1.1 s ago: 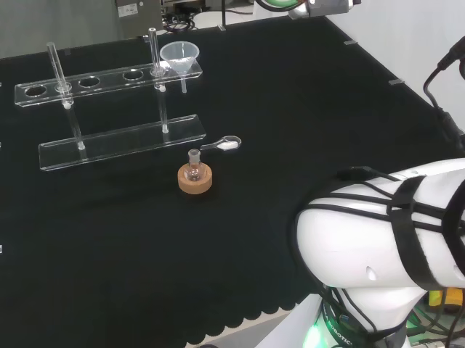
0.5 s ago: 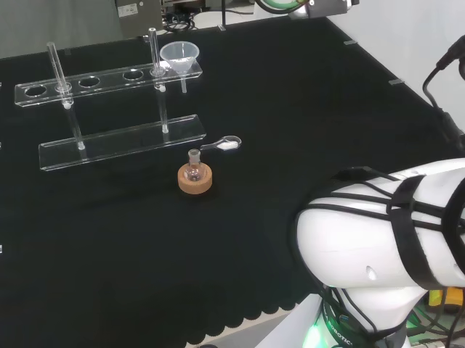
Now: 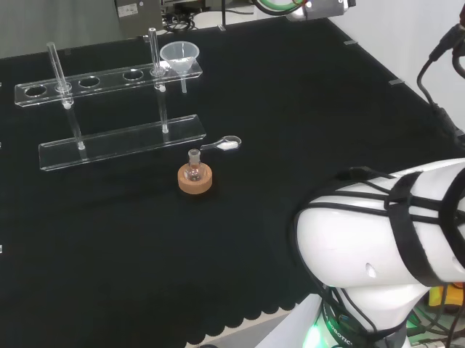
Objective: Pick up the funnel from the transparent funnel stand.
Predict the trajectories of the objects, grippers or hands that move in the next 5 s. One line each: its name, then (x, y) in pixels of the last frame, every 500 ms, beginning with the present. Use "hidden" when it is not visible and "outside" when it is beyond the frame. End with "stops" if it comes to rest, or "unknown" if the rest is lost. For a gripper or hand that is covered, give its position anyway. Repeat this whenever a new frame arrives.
robot's hand: outside outside outside outside (181, 5) (169, 23) (162, 32) (158, 37) (156, 44) (158, 48) (159, 49)

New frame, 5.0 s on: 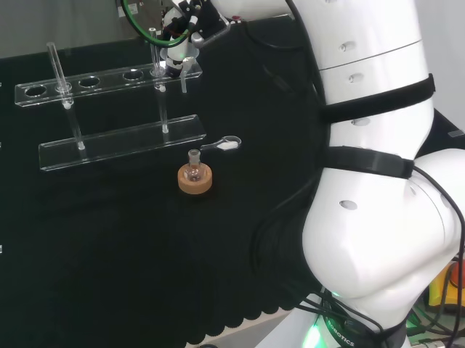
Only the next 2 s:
translucent plastic funnel: (180, 59) (180, 60) (182, 58) (183, 34) (183, 5)
robot's hand: (159, 49) (166, 50) (172, 50) (169, 42) outside

